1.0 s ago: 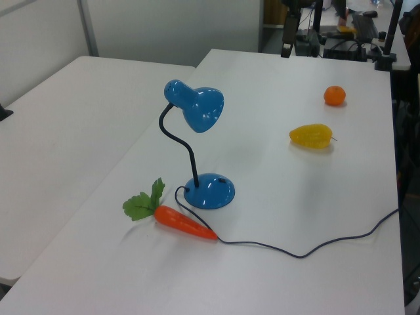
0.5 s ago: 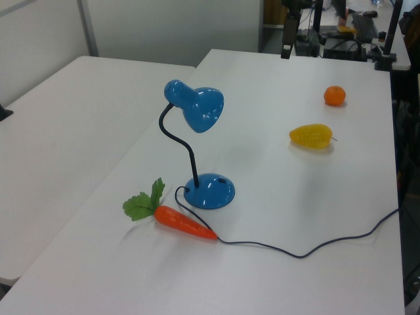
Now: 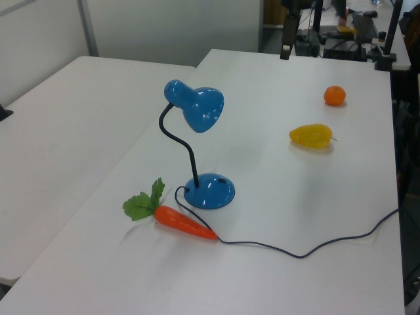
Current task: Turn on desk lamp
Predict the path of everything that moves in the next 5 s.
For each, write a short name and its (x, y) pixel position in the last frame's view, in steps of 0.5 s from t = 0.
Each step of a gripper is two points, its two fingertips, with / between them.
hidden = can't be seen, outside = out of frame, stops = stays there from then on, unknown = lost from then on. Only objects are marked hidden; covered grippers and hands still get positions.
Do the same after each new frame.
gripper: (287, 50)/(284, 59) (286, 57)/(285, 64) (285, 62)/(285, 63) (287, 73)/(287, 73) (270, 99)/(270, 99) (251, 131)/(251, 131) (233, 149)/(233, 149) (227, 168)/(227, 168) (220, 178)/(220, 178) stops

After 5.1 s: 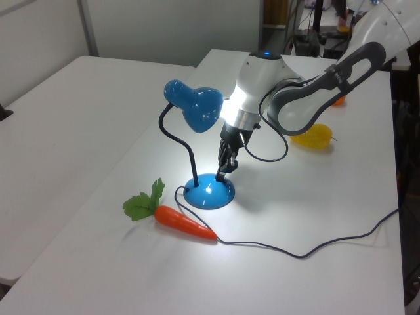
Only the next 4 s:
gripper: (219, 179)/(219, 179) (226, 171)/(226, 172) (250, 152)/(250, 153) (267, 118)/(271, 130) (289, 82)/(285, 94) (309, 54)/(299, 63) (306, 45)/(297, 53) (292, 42)/(288, 51) (290, 44)/(287, 53)

